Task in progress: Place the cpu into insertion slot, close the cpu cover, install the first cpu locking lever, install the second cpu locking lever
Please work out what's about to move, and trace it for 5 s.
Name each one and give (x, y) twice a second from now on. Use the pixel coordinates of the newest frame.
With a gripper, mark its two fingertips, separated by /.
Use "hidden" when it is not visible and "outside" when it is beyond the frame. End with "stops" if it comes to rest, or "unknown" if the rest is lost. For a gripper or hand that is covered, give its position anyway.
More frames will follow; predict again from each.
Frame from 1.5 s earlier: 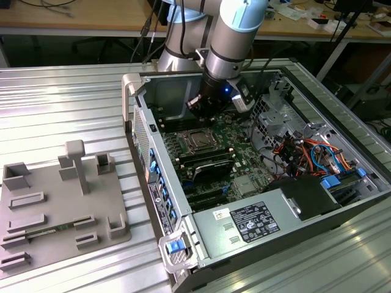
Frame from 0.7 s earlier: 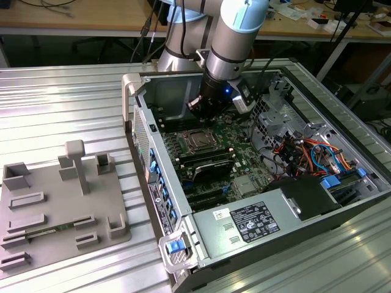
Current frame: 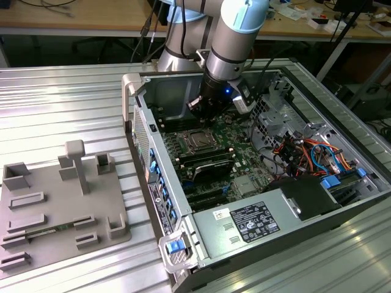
gripper: (206, 122)/(206, 122) (206, 123)/(206, 123) (207, 124)/(207, 124) (208, 126)/(208, 126) (210, 126)/(210, 126) (210, 125)/(210, 125) (211, 124)/(210, 124) (212, 125)/(211, 125) (214, 130)/(214, 130) (217, 132)/(217, 132) (219, 131)/(218, 131)

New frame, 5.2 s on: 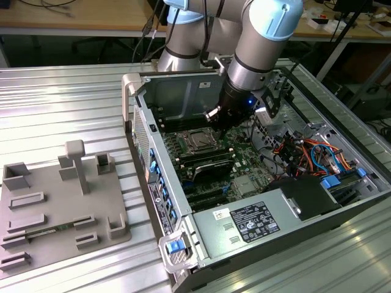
gripper: (222, 133)/(222, 133) (224, 138)/(224, 138) (223, 138)/(223, 138) (222, 139)/(222, 139) (221, 139)/(221, 139) (221, 139)/(221, 139) (221, 139)/(221, 139) (219, 140)/(218, 140) (212, 142)/(212, 142) (207, 144)/(207, 144) (203, 145)/(203, 145)

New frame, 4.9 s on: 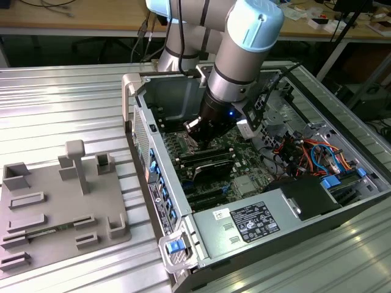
gripper: (204, 145)/(203, 145) (199, 147)/(199, 147) (197, 148)/(196, 148) (195, 149)/(195, 149) stops

